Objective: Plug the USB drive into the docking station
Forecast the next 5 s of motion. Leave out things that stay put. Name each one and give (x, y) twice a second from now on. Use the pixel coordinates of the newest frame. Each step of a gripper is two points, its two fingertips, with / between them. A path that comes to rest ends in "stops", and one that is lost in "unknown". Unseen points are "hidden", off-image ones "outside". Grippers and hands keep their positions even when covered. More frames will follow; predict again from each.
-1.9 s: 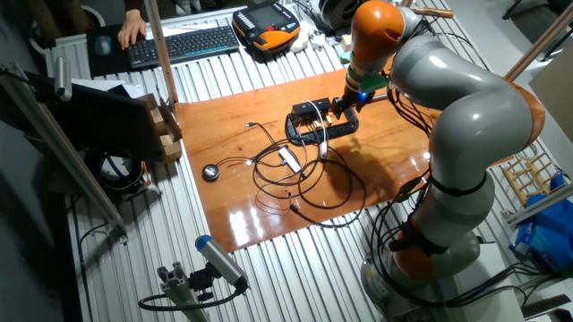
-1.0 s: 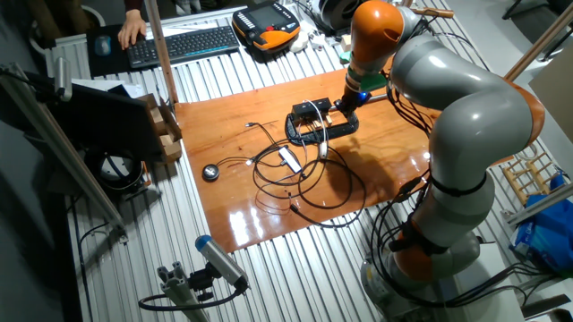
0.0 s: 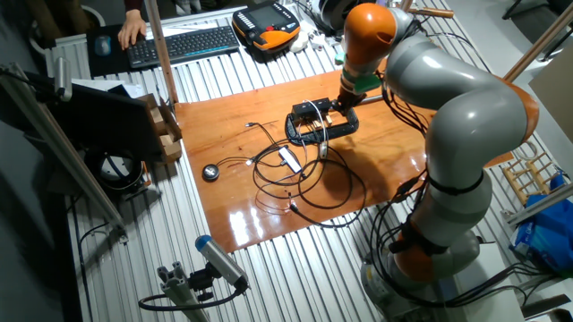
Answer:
gripper: (342, 115)/(342, 115) (338, 114)/(338, 114) (336, 110)/(336, 110) (332, 108)/(332, 108) (330, 106)/(330, 106) (327, 106)/(327, 106) (327, 106)/(327, 106) (327, 106)/(327, 106) (327, 106)/(327, 106) (326, 106)/(326, 106) (320, 104)/(320, 104)

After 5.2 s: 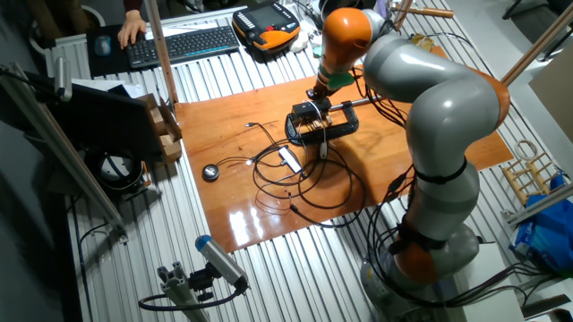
gripper: (318, 102)/(318, 102) (314, 96)/(314, 96) (313, 96)/(313, 96) (312, 97)/(312, 97) (312, 98)/(312, 98) (311, 98)/(311, 98) (311, 97)/(311, 97) (307, 96)/(307, 96) (305, 97)/(305, 97) (303, 97)/(306, 96) (298, 98)/(309, 95)

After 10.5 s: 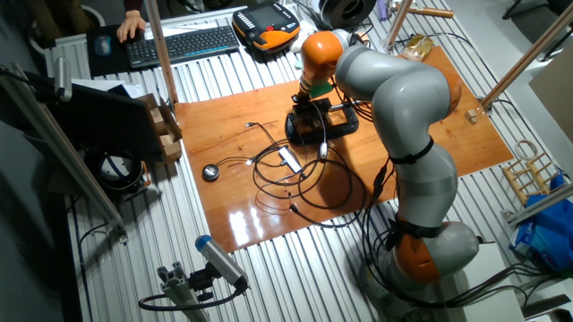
gripper: (302, 103)/(303, 102) (302, 102)/(304, 101) (304, 99)/(305, 98) (307, 95)/(308, 94) (308, 94)/(310, 93) (312, 93)/(314, 93) (314, 93)/(316, 93) (318, 93)/(319, 94) (320, 94)/(321, 94) stops

